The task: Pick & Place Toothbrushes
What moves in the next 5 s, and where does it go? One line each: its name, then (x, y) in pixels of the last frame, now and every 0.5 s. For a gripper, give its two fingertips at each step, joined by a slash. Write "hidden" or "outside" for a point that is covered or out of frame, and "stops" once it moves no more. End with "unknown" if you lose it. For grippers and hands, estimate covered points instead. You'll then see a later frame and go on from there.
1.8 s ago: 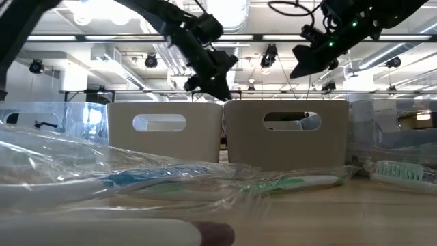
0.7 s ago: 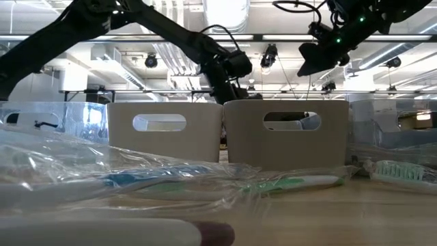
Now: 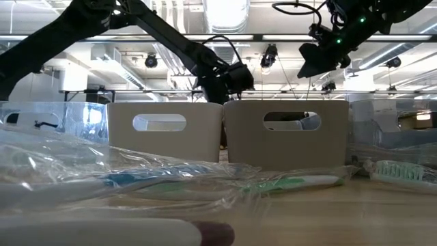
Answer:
wrapped green and white toothbrush: hidden hidden hidden hidden hidden (220, 57) (198, 53) (163, 51) (128, 52) (87, 74) (60, 99)
robot's left gripper: (231, 151)/(242, 149) (232, 152)/(239, 151) (239, 153)/(241, 153) (252, 146)/(252, 146) (256, 114)/(256, 114) (231, 66)/(231, 66) (195, 48)/(195, 48) (168, 37)/(168, 37) (139, 47)/(139, 47) (100, 71)/(100, 71) (82, 95)/(82, 95)
robot's right gripper: (298, 78)/(305, 78) (299, 78)/(305, 78) (301, 79)/(304, 79) (302, 79)/(303, 79) (302, 80)/(304, 80) (302, 81)/(305, 81) (303, 85)/(308, 85) (298, 87)/(302, 89) (302, 95)/(304, 96) stops

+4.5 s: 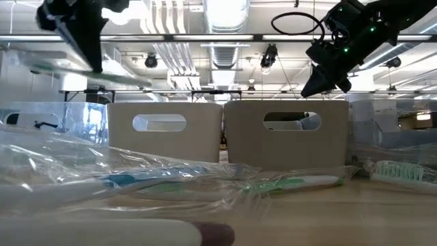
wrapped green and white toothbrush: (87, 74) (60, 99) (56, 112) (58, 122) (61, 132) (63, 140) stops
robot's left gripper: (100, 71)/(100, 71) (82, 95)/(82, 95) (85, 108)/(85, 108) (88, 123)/(88, 123) (85, 132)/(85, 132) (91, 123)/(95, 120) (130, 78)/(133, 71) (162, 37)/(168, 38) (182, 63)/(188, 63) (187, 74)/(192, 74) (181, 80)/(186, 80)
robot's right gripper: (301, 95)/(302, 96) (300, 94)/(302, 96) (299, 93)/(302, 96) (299, 94)/(301, 95) (300, 94)/(301, 95) (299, 94)/(302, 96) (299, 94)/(302, 97) (299, 94)/(303, 97) (298, 93)/(303, 97) (301, 97)/(307, 102) (313, 104)/(318, 107)

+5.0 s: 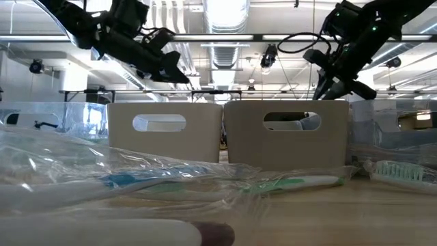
wrapped orange and white toothbrush: hidden hidden hidden hidden hidden hidden hidden hidden hidden (281, 80) (292, 63)
robot's left gripper: (181, 80)/(186, 79) (178, 75)/(184, 76) (178, 67)/(183, 67) (183, 60)/(187, 60) stops
robot's right gripper: (312, 103)/(317, 106) (295, 103)/(297, 104) (309, 120)/(317, 120) (302, 137)/(318, 140) (304, 147)/(318, 150) (304, 161)/(320, 164) (304, 160)/(312, 162) (300, 157)/(303, 158) (278, 113)/(280, 114) (274, 81)/(275, 82) (292, 66)/(293, 67)

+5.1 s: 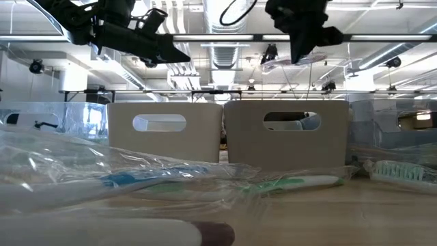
wrapped orange and white toothbrush: (294, 61) (282, 50) (269, 39) (262, 30) (260, 21) (257, 15) (250, 12) (237, 14) (233, 15) (232, 22) (230, 40)
robot's left gripper: (183, 58)/(187, 58) (183, 58)/(188, 58) (183, 58)/(188, 57) (204, 50)/(205, 45) (232, 49)/(231, 43) (240, 31)/(239, 25) (240, 31)/(239, 25) (241, 35)/(240, 29) (241, 33)/(240, 32) (241, 38)/(241, 37) (231, 80)/(231, 79)
robot's right gripper: (295, 65)/(296, 66) (279, 52)/(280, 53) (260, 56)/(261, 56) (259, 24)/(259, 25) (257, 14)/(257, 15) (256, 6)/(256, 7) (246, 11)/(246, 12) (230, 11)/(231, 12) (230, 14)/(231, 14) (247, 6)/(249, 12) (309, 13)/(308, 26)

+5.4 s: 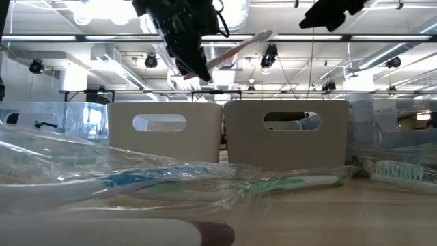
wrapped orange and white toothbrush: (229, 55) (228, 52) (227, 49) (225, 31) (234, 28) (236, 27) (242, 29) (249, 31) (271, 37) (317, 46) (341, 46)
robot's left gripper: (204, 78)/(204, 76) (188, 80)/(188, 78) (201, 61)/(201, 58) (198, 37)/(198, 33) (214, 30)/(214, 26) (214, 30)/(214, 25) (214, 30)/(214, 25) (219, 43)/(218, 30) (221, 54)/(218, 30) (223, 59)/(219, 37) (220, 106)/(222, 102)
robot's right gripper: (305, 18)/(300, 26) (273, 16)/(268, 18) (265, 31)/(263, 30) (264, 16)/(263, 14) (255, 13)/(249, 6) (248, 30)/(243, 20) (245, 33)/(244, 29) (245, 34)/(245, 33) (272, 51)/(271, 51) (322, 62)/(322, 62) (341, 59)/(341, 59)

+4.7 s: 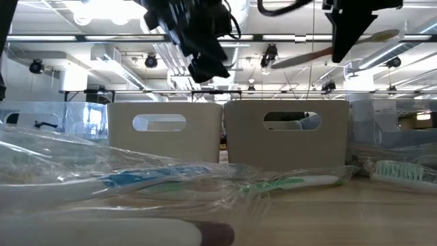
wrapped orange and white toothbrush: (336, 50) (345, 40) (356, 33) (369, 58) (380, 81) (385, 94) (385, 107) (386, 121) (388, 131) (392, 139) (392, 141)
robot's left gripper: (225, 77)/(222, 62) (217, 104)/(219, 100) (196, 23)/(195, 16) (179, 22)/(177, 14) (180, 25)/(177, 16) stops
robot's right gripper: (336, 62)/(336, 62) (344, 53)/(344, 53) (347, 48)/(347, 48) (362, 70)/(362, 71) (372, 94)/(373, 94) (373, 108)/(374, 109) (370, 125)/(370, 125) (369, 132)/(370, 132) (370, 142)/(370, 142) (373, 151)/(376, 151) (365, 131)/(369, 134)

